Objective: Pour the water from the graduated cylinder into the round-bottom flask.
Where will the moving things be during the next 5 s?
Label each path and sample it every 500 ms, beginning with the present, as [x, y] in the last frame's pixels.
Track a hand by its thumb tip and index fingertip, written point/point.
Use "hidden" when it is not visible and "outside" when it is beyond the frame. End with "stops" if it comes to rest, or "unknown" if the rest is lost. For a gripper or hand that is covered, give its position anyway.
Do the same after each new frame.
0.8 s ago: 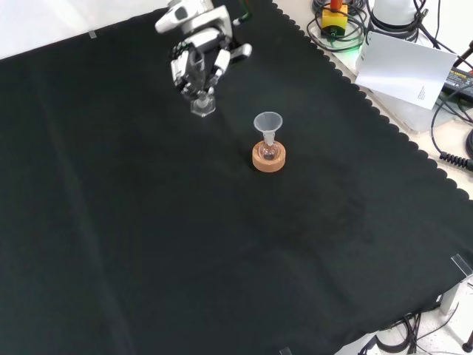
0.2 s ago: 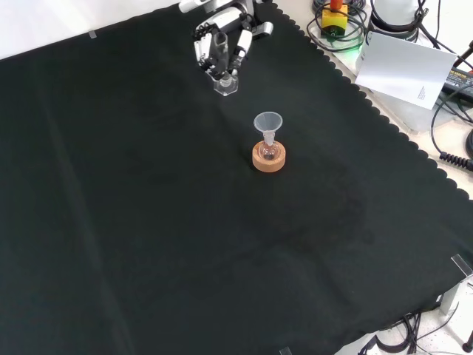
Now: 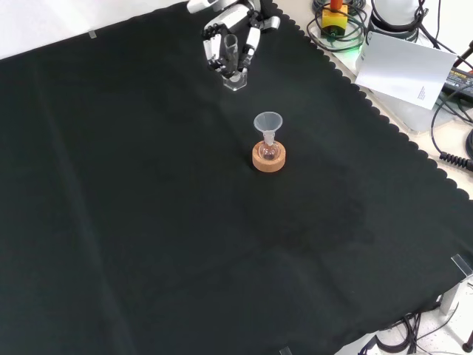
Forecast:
clear graduated cylinder: [233, 62] [250, 61] [271, 67] [260, 67] [256, 66] [258, 69] [262, 75] [266, 81] [267, 84] stops
white five-fingered robot hand: [242, 67]/[222, 67] [260, 65]/[240, 68] [281, 78]/[262, 87] [274, 76]/[256, 86] [270, 73]/[253, 85] [272, 75]/[254, 87] [277, 79]/[259, 93] [281, 84]/[264, 99] [281, 86]/[264, 101] stops

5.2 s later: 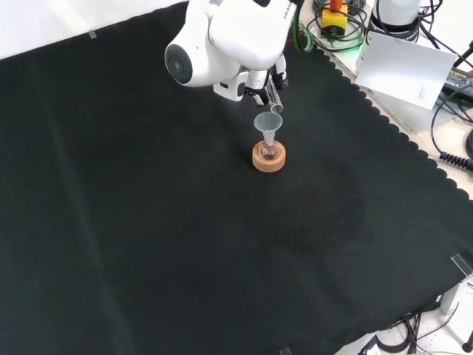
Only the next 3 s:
clear graduated cylinder: [269, 87] [269, 87] [268, 87] [267, 87] [265, 85] [264, 80] [264, 77]
white five-fingered robot hand: [282, 87]/[266, 103] [281, 86]/[265, 102] [280, 85]/[264, 100] [277, 83]/[262, 99] [276, 82]/[261, 97] [277, 79]/[260, 95] [277, 77]/[259, 93]

